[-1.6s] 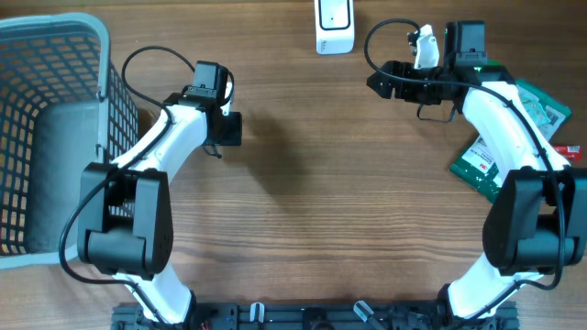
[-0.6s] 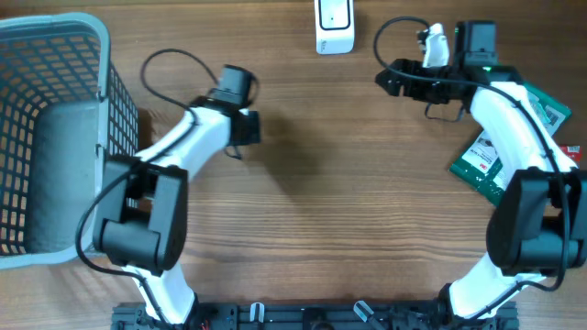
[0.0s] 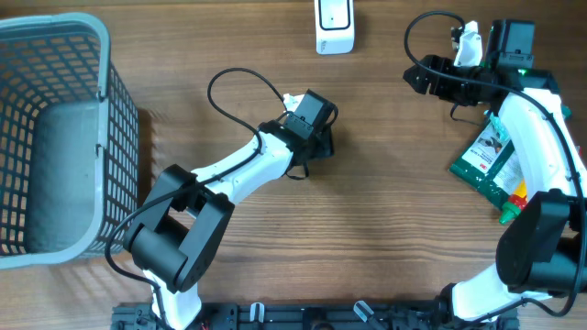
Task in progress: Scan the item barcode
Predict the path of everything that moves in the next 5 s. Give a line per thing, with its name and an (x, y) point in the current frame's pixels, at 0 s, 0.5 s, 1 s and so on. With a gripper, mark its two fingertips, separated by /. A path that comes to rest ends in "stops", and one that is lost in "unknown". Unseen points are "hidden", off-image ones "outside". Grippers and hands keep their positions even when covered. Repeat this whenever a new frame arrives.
small red and white packet: hidden hidden hidden (308, 139) (315, 118) (329, 67) (338, 44) (334, 41) (327, 27) (341, 2) hidden
robot's left gripper: (301, 144)/(327, 140) (239, 100)/(276, 93) (140, 108)/(174, 92) (142, 107)/(176, 92) (142, 107)/(177, 92) (142, 116)/(189, 98) stops
robot's right gripper: (405, 75)/(431, 83) (369, 93)/(391, 99) (301, 144)/(323, 150) (307, 142)/(320, 147) (306, 135)/(306, 135) (328, 70)/(328, 70) (347, 55)/(347, 55) (346, 51)/(346, 51) (328, 40)/(328, 40) outside (345, 4)/(346, 3)

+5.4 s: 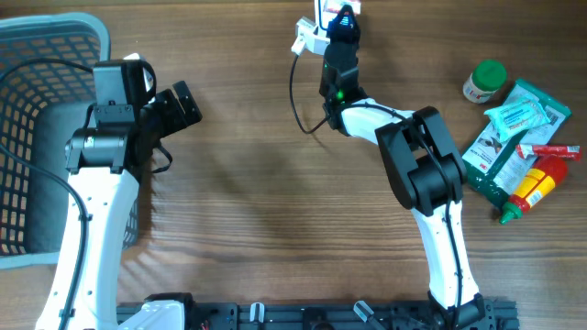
small red and white packet: (342, 6) (347, 3) (337, 5) (337, 9) (334, 13) (338, 11) hidden hidden hidden hidden (571, 78)
robot's right gripper: (347, 8)/(347, 8) (355, 3)/(355, 2) (342, 5)/(342, 5) (341, 12)/(341, 11) (337, 16)/(337, 15) (340, 15)/(340, 14) outside outside outside (447, 4)/(448, 4) (580, 88)/(581, 89)

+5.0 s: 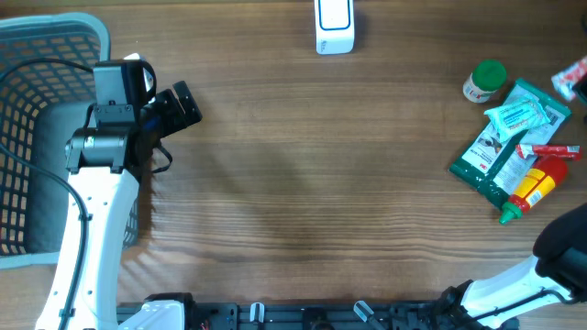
small red and white packet: (571, 78) (533, 140) hidden hidden hidden hidden hidden hidden hidden hidden hidden
robot's left gripper: (143, 117)/(189, 99) (143, 117)/(189, 99) (143, 117)/(189, 99) (143, 117)/(189, 99) (140, 119)/(187, 100) (88, 174)/(146, 151) (106, 195)/(157, 176) (149, 184)/(192, 176) (151, 183)/(193, 176) (171, 174)/(220, 188) (178, 184)/(225, 201)
robot's right gripper: (580, 88)/(581, 89) (527, 101)/(551, 137) (437, 52)/(478, 71) (410, 57)/(454, 71) stops

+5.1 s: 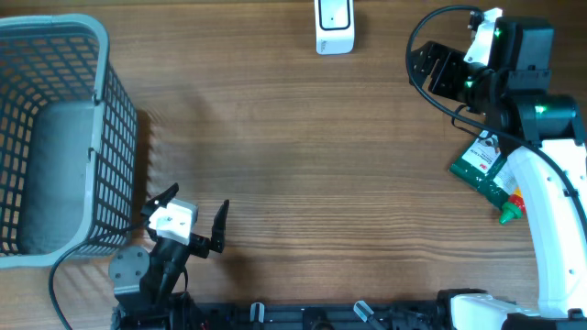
robot's left gripper: (178, 184)/(225, 201) (180, 181)/(227, 197) (178, 175)/(226, 193) (169, 170)/(219, 183) (170, 170)/(219, 180) (153, 173)/(203, 176) stops
robot's right gripper: (411, 57)/(455, 71) (411, 57)/(455, 71) (411, 57)/(455, 71) (411, 57)/(455, 71) (411, 57)/(455, 71) (411, 57)/(455, 71) (411, 57)/(455, 71) (411, 57)/(455, 71) (428, 55)/(476, 70) (437, 32)/(488, 42) (430, 151)/(471, 156)

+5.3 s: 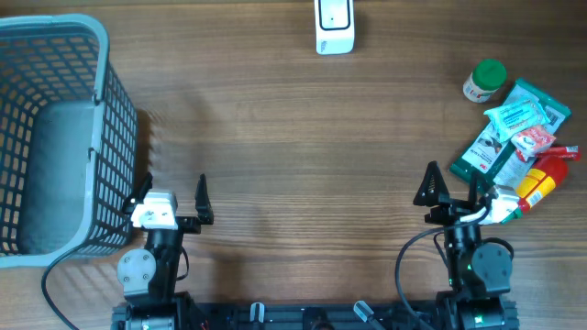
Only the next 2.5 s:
robot's right gripper: (432, 163)/(472, 171) (410, 173)/(458, 166) stops

